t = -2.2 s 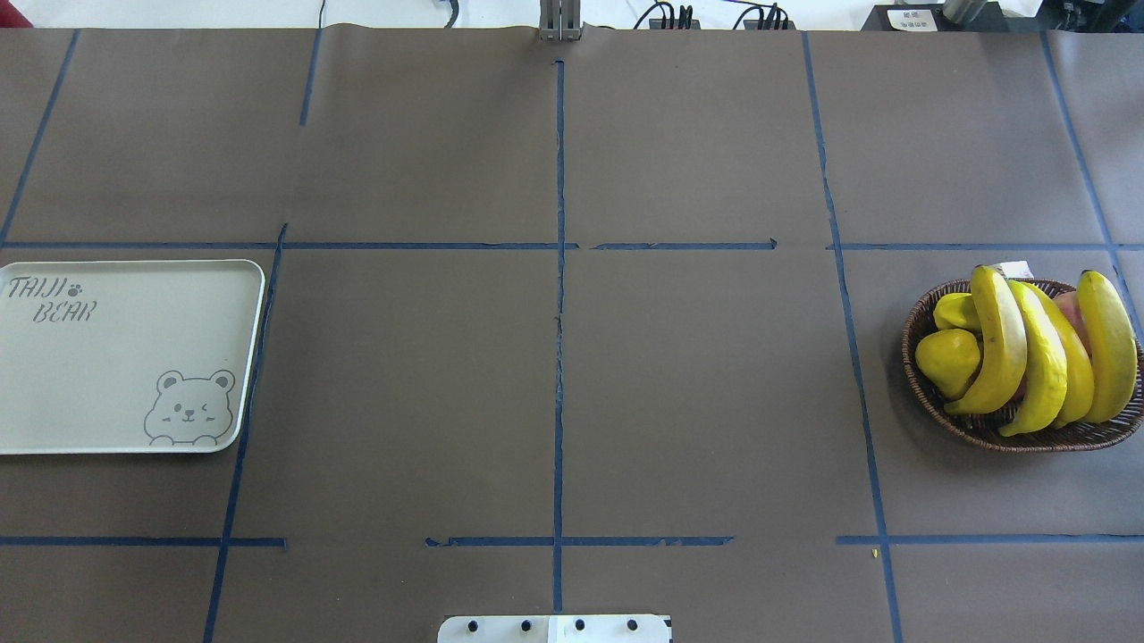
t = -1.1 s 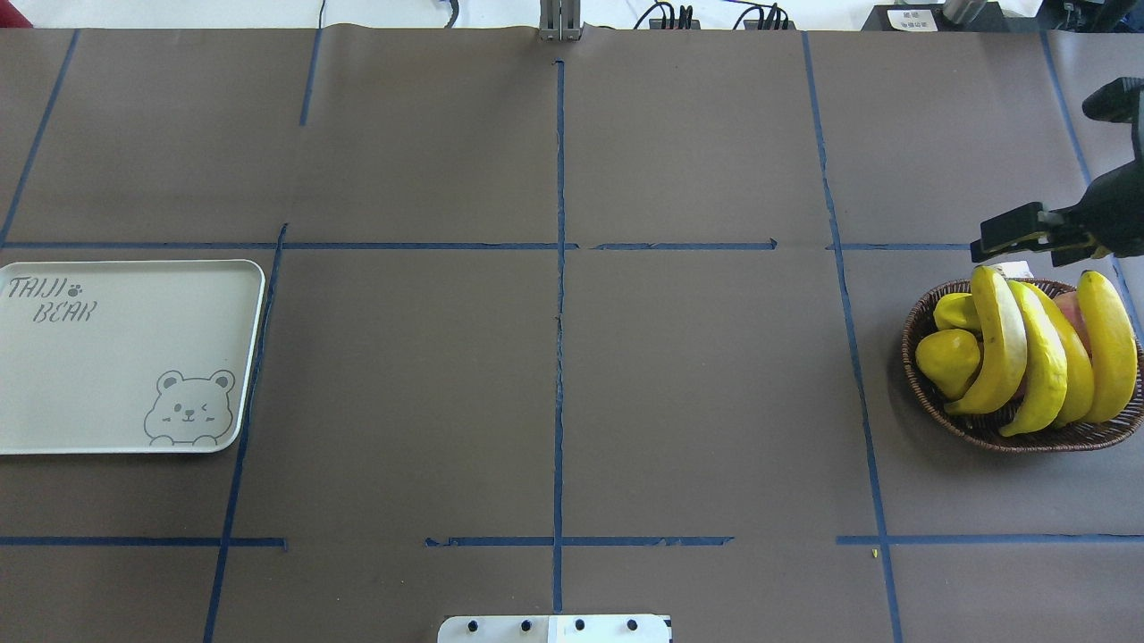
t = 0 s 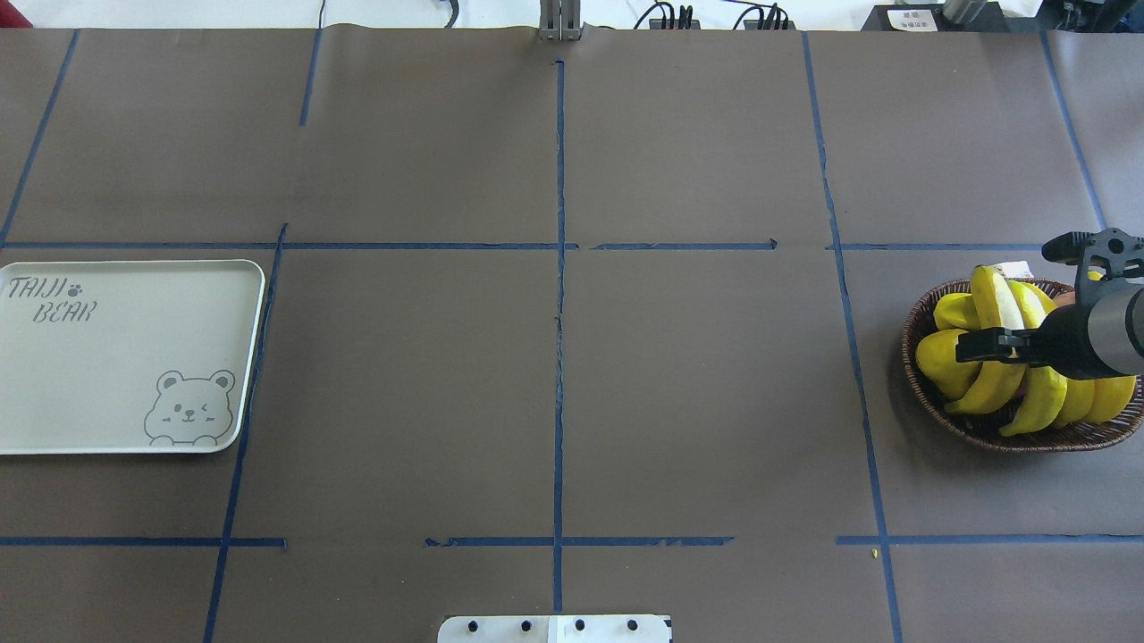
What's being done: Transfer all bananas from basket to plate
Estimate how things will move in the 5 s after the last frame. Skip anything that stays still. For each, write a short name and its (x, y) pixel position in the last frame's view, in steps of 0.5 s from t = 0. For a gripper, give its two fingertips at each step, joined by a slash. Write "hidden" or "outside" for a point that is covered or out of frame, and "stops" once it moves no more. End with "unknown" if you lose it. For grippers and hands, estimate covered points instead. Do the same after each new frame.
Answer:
yellow banana: (996, 341) (996, 341) (988, 341) (966, 324) (885, 268) (774, 194) (680, 185) (594, 203) (509, 222) (476, 229) (475, 231)
robot's left gripper: outside outside outside outside outside outside/(41, 120) (187, 100)/(251, 97) (325, 109)/(380, 79) (458, 157)/(509, 118) (469, 182)/(520, 145) (466, 186)/(517, 150)
robot's right gripper: (959, 353)/(1028, 358) (962, 359)/(1023, 363) (968, 364)/(1003, 367) (952, 354)/(981, 356) (871, 282)/(897, 285) (759, 210)/(785, 214) (664, 176)/(689, 182) (549, 208)/(573, 217) (472, 244)/(499, 253) (456, 250)/(484, 259) (459, 251)/(486, 259)

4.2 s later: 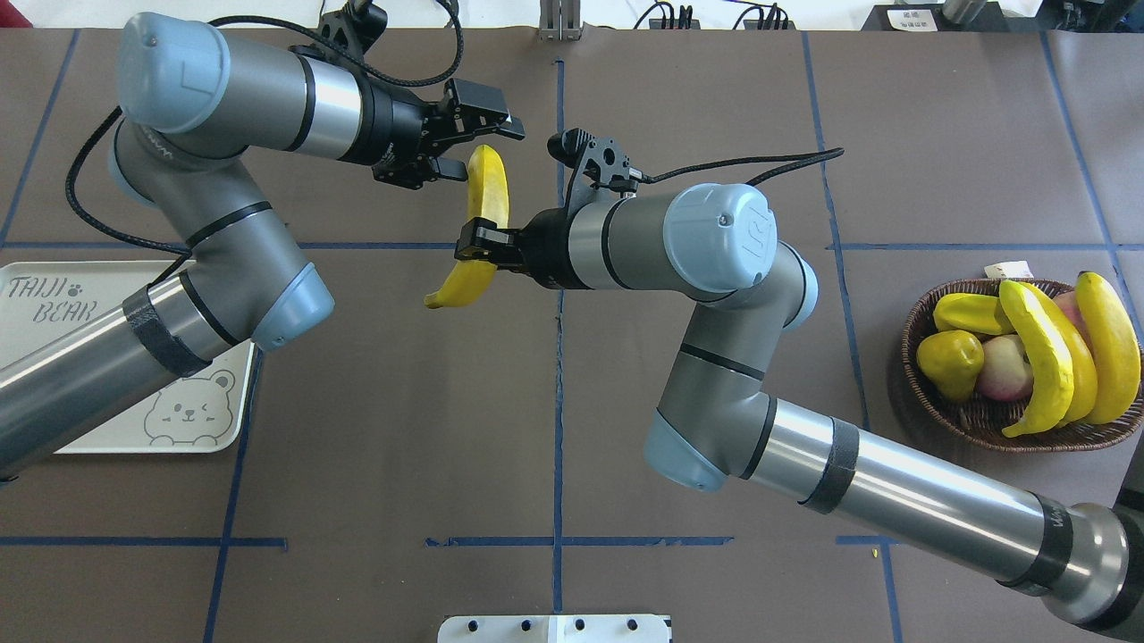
yellow banana: (477, 229) (476, 230) (475, 231) (474, 232) (476, 231) (479, 230) (438, 219) (379, 203) (292, 186) (130, 253) (13, 327)
robot's left gripper: (468, 171)/(519, 132) (466, 182)/(517, 145) (470, 194)/(520, 159) (477, 203)/(521, 174) (478, 200)/(514, 176) (486, 196)/(508, 181) (486, 191)/(504, 178) (445, 180)/(462, 167) (299, 145)/(316, 129) (129, 226)/(148, 214) (10, 304)/(32, 295)
robot's right gripper: (462, 249)/(489, 258) (459, 251)/(486, 260) (457, 250)/(484, 259) (456, 249)/(483, 257) (459, 249)/(486, 257) (461, 249)/(488, 258) (458, 236)/(501, 251) (476, 217)/(538, 242) (551, 199)/(614, 224) (650, 187)/(714, 201) (721, 179)/(785, 187)

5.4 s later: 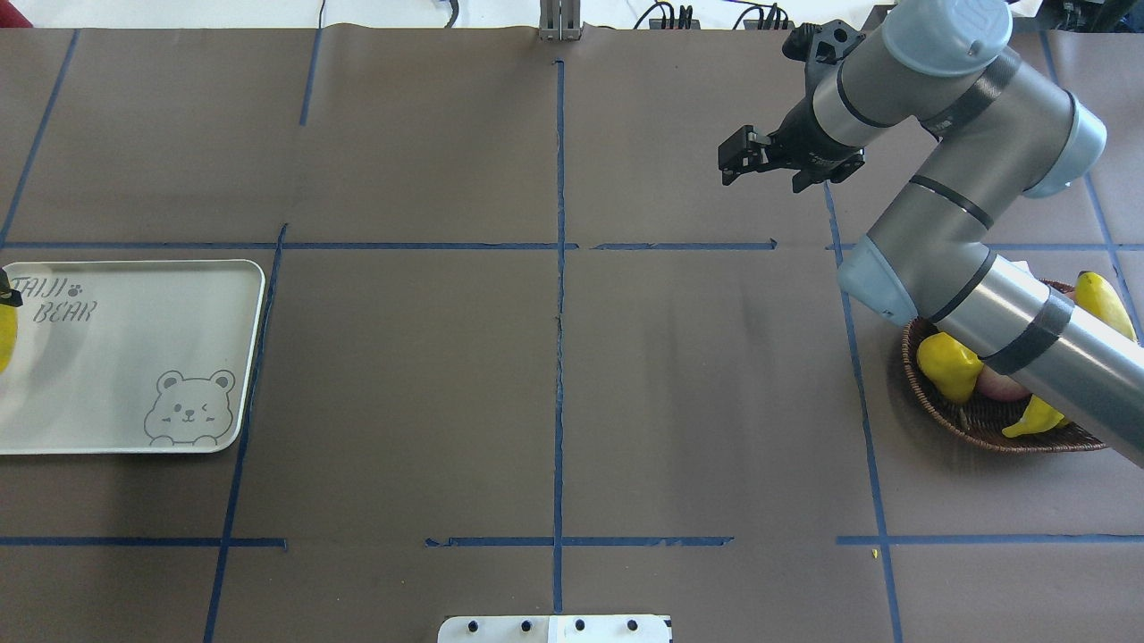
yellow banana: (2, 334) (27, 336) stops
bright yellow banana: (1046, 359) (1046, 359) (1046, 359) (1046, 359) (1039, 357) (1029, 354) (1019, 350) (1019, 341) (1020, 331) (1022, 320) (932, 252)
robot's left gripper: outside/(15, 300) (1, 305)/(43, 291) (26, 263)/(84, 247) (71, 204)/(128, 188) (78, 198)/(135, 182) (81, 201)/(137, 184) (81, 201)/(136, 185) (81, 201)/(136, 184) (81, 202)/(137, 186) (85, 202)/(140, 185) (128, 180)/(183, 158)
robot's right gripper: (728, 179)/(792, 186) (734, 177)/(797, 184) (806, 221)/(872, 228) (958, 319)/(1027, 316) (1032, 367)/(1101, 362) (1012, 375)/(1074, 372) (995, 383)/(1054, 380) (996, 384)/(1041, 382) (1000, 382)/(1027, 380) (1008, 358)/(1035, 357) (920, 286)/(944, 285)

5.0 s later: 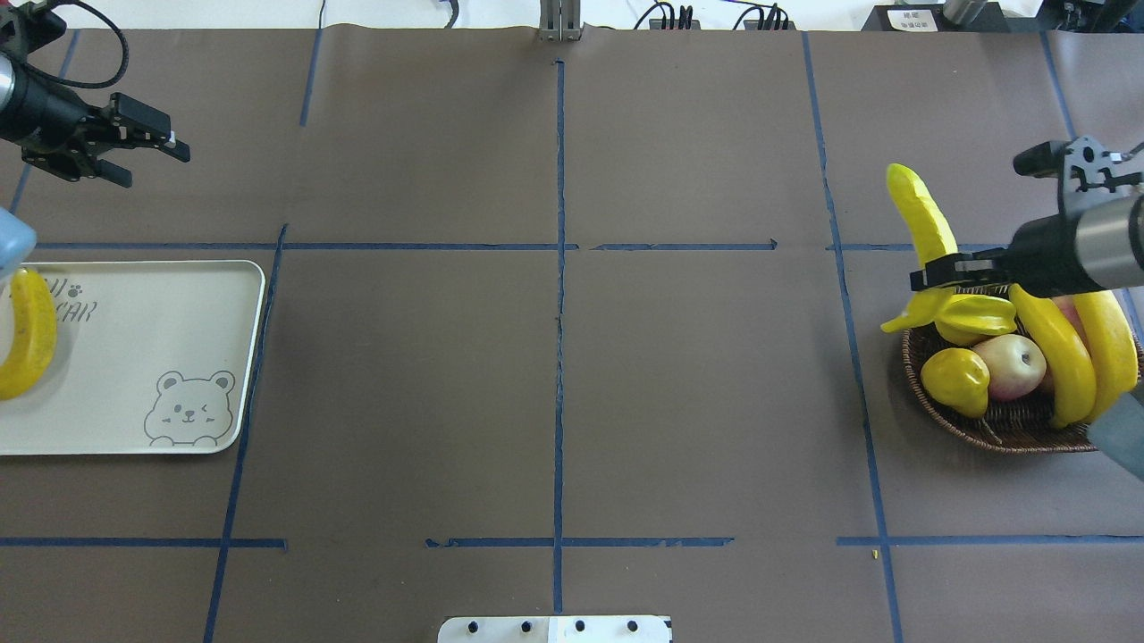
bright yellow banana: (928, 248) (768, 199) (654, 184) (587, 183) (564, 193) (546, 200) (543, 200) (542, 201) (530, 206) (469, 209) (366, 215)
robot's left gripper: (132, 179)/(187, 156) (235, 151)/(289, 120) (336, 121)/(390, 79) (457, 132)/(511, 80) (500, 162)/(555, 111) (515, 191)/(570, 143) (529, 194)/(577, 153) (543, 186)/(573, 160) (539, 179)/(559, 163) (492, 183)/(511, 168) (365, 186)/(381, 171)
robot's right gripper: (914, 283)/(938, 282) (757, 227)/(780, 229) (634, 209)/(658, 213) (556, 220)/(581, 226) (532, 229)/(557, 235) (529, 228)/(554, 234) (524, 229)/(550, 236) (522, 232)/(548, 239) (518, 229)/(560, 241) (547, 218)/(609, 236) (637, 205)/(695, 225)

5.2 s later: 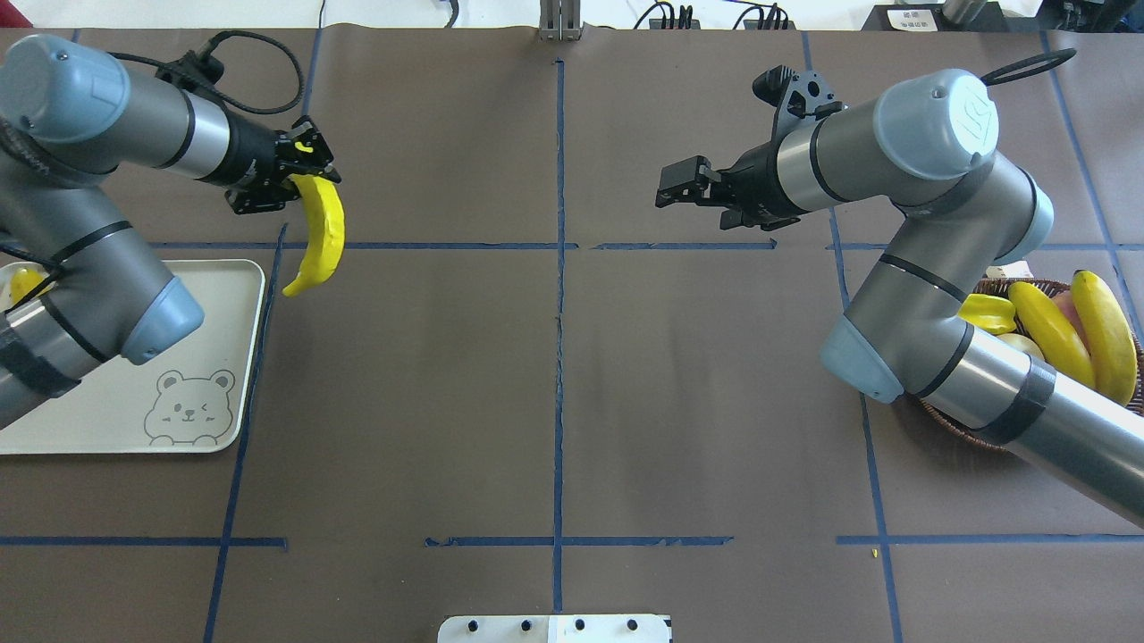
bright yellow banana: (320, 218) (163, 301) (92, 333) (80, 337) stops
robot's left gripper: (318, 195)/(334, 180) (168, 267)/(186, 253) (91, 309)/(112, 297) (50, 299)/(90, 281) outside/(60, 239) (60, 189)/(129, 172) (115, 181)/(183, 165) (129, 185)/(197, 170) stops
robot's right gripper: (661, 201)/(719, 221) (688, 199)/(749, 214) (689, 200)/(750, 215) (687, 200)/(749, 215) (700, 197)/(763, 211) (822, 236)/(894, 234) (1015, 289)/(1094, 270) (1103, 329)/outside (1120, 347)/outside (1111, 361)/outside (1100, 360)/outside

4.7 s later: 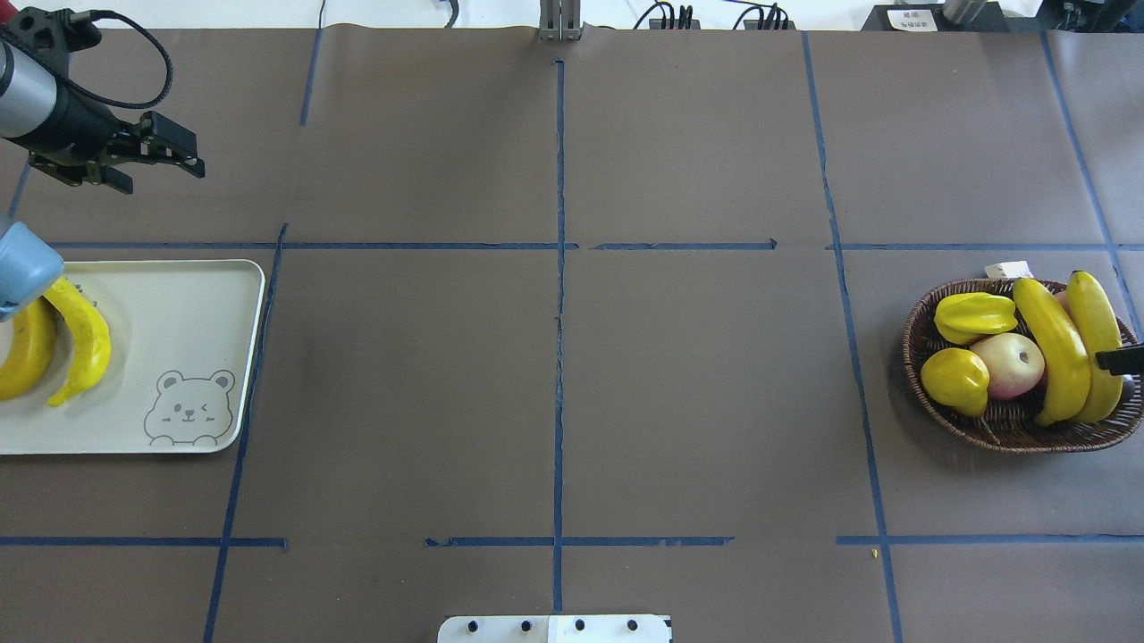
yellow banana: (1098, 345) (1096, 345) (1093, 345) (1090, 345) (1088, 345) (1104, 353) (1107, 340) (1098, 320) (1029, 266) (929, 204) (840, 165)
robot's left gripper: (133, 186)/(200, 171) (134, 186)/(201, 172) (141, 193)/(208, 179) (143, 194)/(210, 180) (148, 197)/(214, 184) (150, 199)/(217, 186) (153, 201)/(219, 187) (163, 204)/(229, 190) (194, 192)/(260, 177) (214, 175)/(280, 160) (252, 149)/(317, 126)
robot's right gripper: (1103, 360)/outside (1099, 360)/outside (1092, 360)/outside (1083, 357)/outside (1073, 359)/(1138, 342) (1074, 362)/(1131, 347) (1081, 355)/(1104, 349) (1087, 332)/(1111, 326) (993, 265)/(1018, 258) (898, 203)/(922, 195) (812, 173)/(833, 163)

